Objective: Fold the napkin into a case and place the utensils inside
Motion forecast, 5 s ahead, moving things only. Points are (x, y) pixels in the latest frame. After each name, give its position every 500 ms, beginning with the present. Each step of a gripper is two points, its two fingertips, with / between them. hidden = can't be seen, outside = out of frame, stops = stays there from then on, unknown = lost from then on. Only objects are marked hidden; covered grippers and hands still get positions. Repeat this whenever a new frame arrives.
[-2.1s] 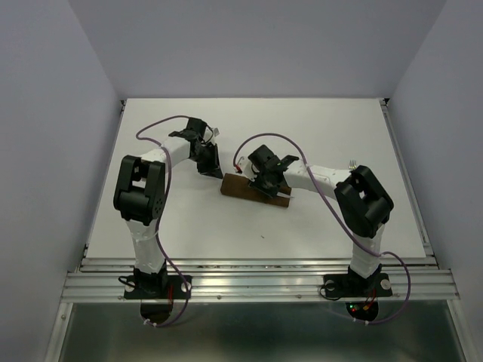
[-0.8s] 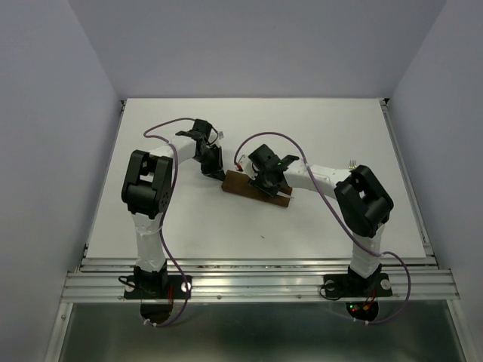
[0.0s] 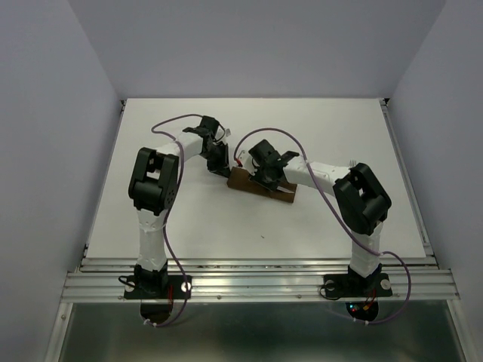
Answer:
table knife: (267, 184) hidden hidden hidden (269, 174) stops
robot's left gripper: (231, 177)/(231, 177) (232, 176)/(232, 176) (232, 176)/(232, 176) (228, 174)/(228, 174) (234, 167)/(234, 167) (257, 172)/(257, 172) (254, 185)/(254, 185) stops
robot's right gripper: (269, 185)/(271, 182) (270, 181)/(272, 178) (273, 176)/(276, 170) (276, 175)/(281, 166) (292, 164)/(292, 164) (292, 174)/(292, 174) (291, 179)/(291, 179) (291, 179)/(291, 179) (291, 182)/(291, 182) (294, 178)/(294, 178) (295, 173)/(295, 173)

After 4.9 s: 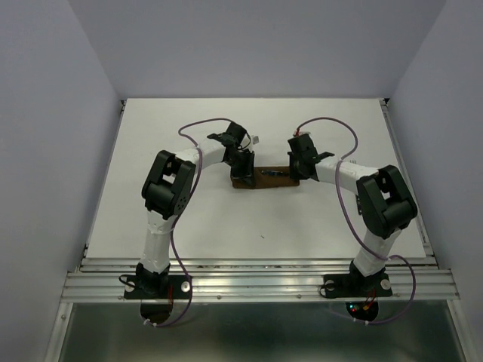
robot's right gripper: (295, 174)/(295, 174) (299, 168)/(300, 168) (304, 176)/(304, 176) (302, 173)/(302, 173) (301, 172)/(301, 172) (300, 170)/(300, 170) (299, 166)/(299, 166) (298, 161)/(298, 161) (299, 165)/(299, 165) stops

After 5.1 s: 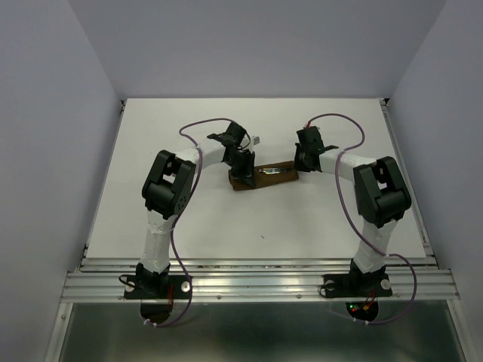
dark-handled fork: hidden hidden hidden hidden (356, 187) (353, 185) (345, 181) (328, 172) (328, 172) (328, 169) (327, 164)
robot's left gripper: (255, 186)/(255, 186) (255, 186)/(255, 186) (255, 186)/(255, 186) (255, 187)/(255, 187) (252, 185)/(252, 185) (248, 171)/(248, 171) (239, 171)/(239, 171) (237, 176)/(237, 176) (237, 177)/(237, 177) (235, 187)/(235, 187) (238, 190)/(238, 190)
robot's right gripper: (298, 167)/(298, 167) (297, 166)/(297, 166) (295, 162)/(295, 162) (293, 158)/(293, 158) (337, 146)/(353, 153) (349, 192)/(365, 203) (326, 186)/(336, 192) (311, 163)/(321, 166) (328, 169)/(342, 165) (329, 172)/(341, 165) (327, 168)/(338, 161)

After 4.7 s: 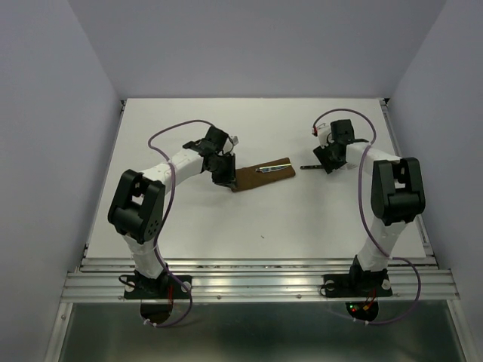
dark-handled fork: (328, 167) (327, 161) (321, 161) (318, 175) (318, 175) (318, 175) (317, 176) (325, 169) (306, 170) (295, 176) (291, 178)
robot's left gripper: (237, 187)/(237, 187) (238, 192)/(238, 192) (232, 186)/(232, 186) (225, 171)/(225, 171) (223, 166)/(223, 166) (220, 172)/(220, 172) (220, 170)/(220, 170) (221, 171)/(221, 171) (223, 172)/(223, 172) (225, 169)/(225, 169) (226, 169)/(226, 169)
robot's right gripper: (328, 169)/(339, 162) (324, 164)/(334, 158) (324, 163)/(324, 163) (322, 174)/(323, 174) (310, 178)/(320, 171) (310, 180)/(319, 172) (314, 175)/(314, 175) (322, 163)/(322, 163) (297, 164)/(297, 164) (289, 174)/(289, 174) (289, 177)/(289, 177)

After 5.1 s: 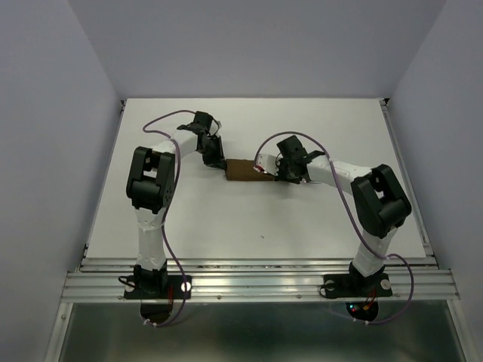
brown folded napkin: (260, 170) (260, 175) (262, 181) (261, 183) stops
dark-handled fork: (291, 178) (281, 181) (276, 185) (271, 186) (268, 187) stops
robot's right gripper: (289, 177)/(289, 177) (276, 180)/(276, 180) (272, 184)/(272, 184) (265, 187)/(265, 187) (262, 190)/(263, 189) (265, 193)/(267, 189) (267, 195)/(271, 189) (268, 196)/(271, 191) (266, 193)/(269, 187) (268, 190)/(271, 185) (268, 194)/(270, 190)

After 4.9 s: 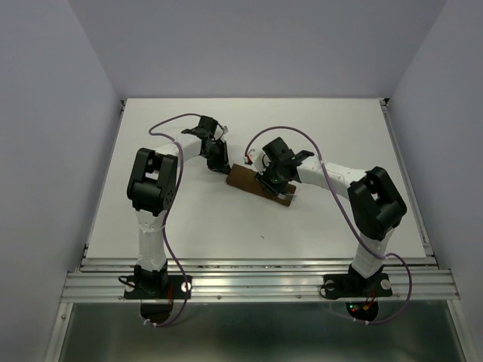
robot's left gripper: (231, 173)/(231, 173) (231, 173)/(231, 173) (231, 173)/(231, 173) (232, 174)/(232, 174) (232, 174)/(232, 174) (232, 174)/(232, 174) (232, 174)/(232, 174) (221, 162)/(221, 162) (208, 156)/(208, 156) (201, 148)/(202, 148) (199, 149)/(199, 149)
robot's right gripper: (268, 193)/(271, 189) (268, 195)/(269, 193) (268, 195)/(269, 193) (264, 191)/(265, 189) (263, 191)/(264, 189) (262, 192)/(266, 184) (266, 185)/(278, 165) (320, 150)/(347, 153) (335, 156)/(360, 170) (340, 158)/(365, 172) (340, 160)/(365, 175)

